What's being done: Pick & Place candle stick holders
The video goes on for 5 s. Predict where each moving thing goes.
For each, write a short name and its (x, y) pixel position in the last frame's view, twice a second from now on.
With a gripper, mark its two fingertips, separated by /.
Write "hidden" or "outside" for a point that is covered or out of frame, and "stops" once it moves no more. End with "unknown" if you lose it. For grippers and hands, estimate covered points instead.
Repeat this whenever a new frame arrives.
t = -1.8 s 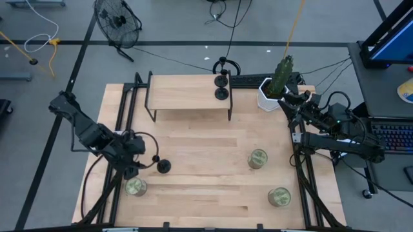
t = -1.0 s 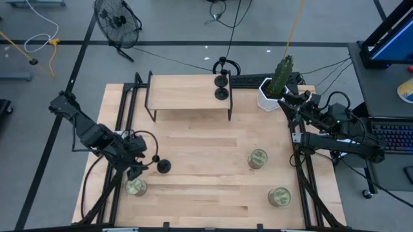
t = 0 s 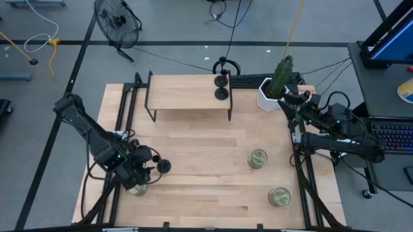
black candlestick holder: (162, 164) (162, 164) (162, 164) (162, 164) (162, 164) (164, 164) (177, 157) (194, 136) (199, 113) (201, 91) (202, 77)
robot's left gripper: (151, 156)/(155, 168) (156, 154)/(160, 165) (158, 154)/(163, 165) (158, 154)/(163, 164) (159, 156)/(162, 161) (161, 155)/(164, 160) (171, 148)/(174, 153) (185, 126)/(188, 131) (186, 97)/(190, 103) (197, 73)/(202, 78) (198, 66)/(203, 71)

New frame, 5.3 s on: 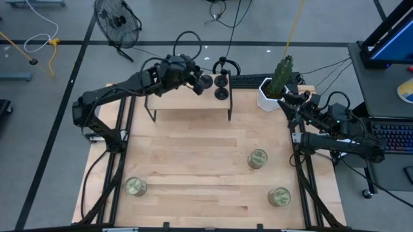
black candlestick holder: (202, 76) (204, 82) stops
robot's left gripper: (197, 66)/(202, 70) (201, 71)/(206, 75) (202, 70)/(207, 74) (202, 67)/(208, 72) (203, 68)/(209, 72) (202, 67)/(210, 73) (203, 63)/(212, 71) (199, 52)/(210, 62) (186, 64)/(196, 74) (168, 106)/(176, 116) (143, 131)/(153, 139)

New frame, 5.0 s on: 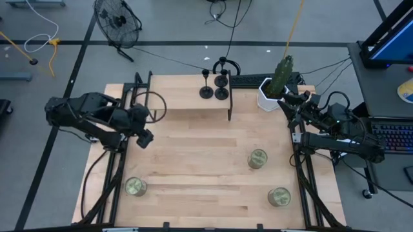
green glass jar candle: (136, 187) (136, 187) (136, 187) (136, 187) (136, 185) (136, 184) (136, 184) (138, 184) (140, 185) (146, 184) (158, 176)
robot's left gripper: (143, 131)/(153, 139) (135, 146)/(145, 156) (122, 163)/(133, 172) (121, 170)/(131, 180) (125, 170)/(132, 178) (127, 173)/(132, 179) (131, 172)/(133, 176) (132, 174)/(133, 177) (133, 175)/(133, 175) (135, 176)/(136, 177) (150, 170)/(150, 170)

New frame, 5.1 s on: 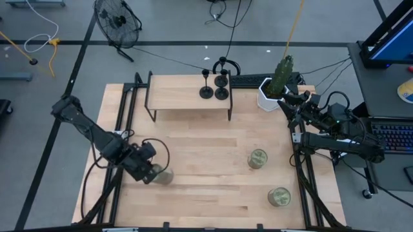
green glass jar candle: (161, 174) (176, 151) (183, 129) (182, 115) (174, 101) (167, 87) (162, 80) stops
robot's left gripper: (153, 167)/(153, 167) (167, 143)/(167, 143) (172, 122)/(172, 122) (173, 107)/(173, 107) (163, 85)/(163, 85) (153, 74)/(153, 74) stops

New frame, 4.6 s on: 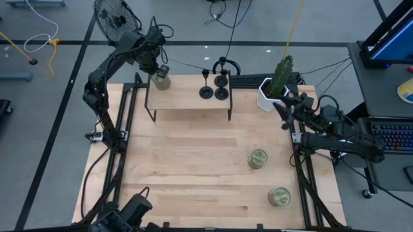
robot's left gripper: (152, 75)/(152, 75) (154, 77)/(154, 77) (155, 77)/(156, 77) (153, 76)/(157, 77) (148, 72)/(152, 73) (144, 71)/(149, 72) (149, 77)/(152, 79) (161, 95)/(163, 98) (169, 124)/(170, 127) (166, 130)/(167, 132) (160, 129)/(159, 133)

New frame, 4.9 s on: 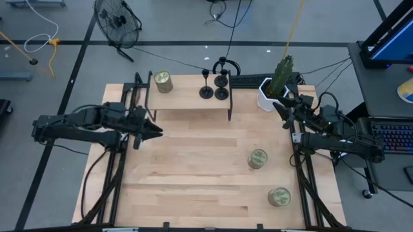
robot's left gripper: (163, 130)/(163, 134) (154, 131)/(153, 136) (157, 139)/(155, 143) (160, 143)/(157, 147) stops
robot's right gripper: (273, 102)/(276, 97) (270, 112)/(271, 105) (270, 112)/(271, 106) (270, 112)/(271, 106) (273, 115)/(272, 108) (269, 117)/(268, 110) (258, 125)/(256, 118) (255, 133)/(255, 126) (258, 134)/(261, 128) (261, 136)/(265, 131) (259, 143)/(264, 138)

